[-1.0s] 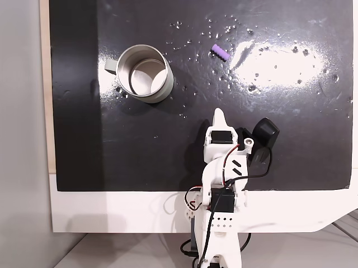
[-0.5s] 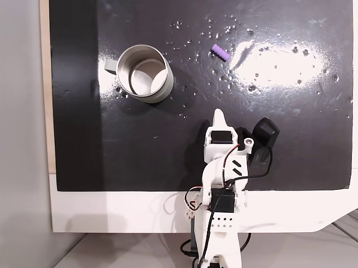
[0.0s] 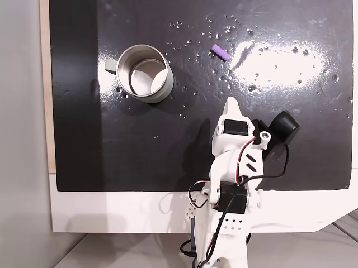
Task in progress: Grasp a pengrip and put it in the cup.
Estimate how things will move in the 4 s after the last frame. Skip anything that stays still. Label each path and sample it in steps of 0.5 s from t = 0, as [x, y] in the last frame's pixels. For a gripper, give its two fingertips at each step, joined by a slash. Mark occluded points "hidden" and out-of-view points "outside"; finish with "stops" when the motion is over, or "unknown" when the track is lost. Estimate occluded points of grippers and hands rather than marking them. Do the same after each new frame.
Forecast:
gripper: [231, 103]/[231, 103] [233, 67]/[233, 67] [227, 55]/[228, 53] [225, 56]/[235, 43] [218, 58]/[228, 45] [218, 66]/[220, 62] [220, 58]/[220, 58] [165, 61]/[165, 61] [140, 78]/[139, 73]

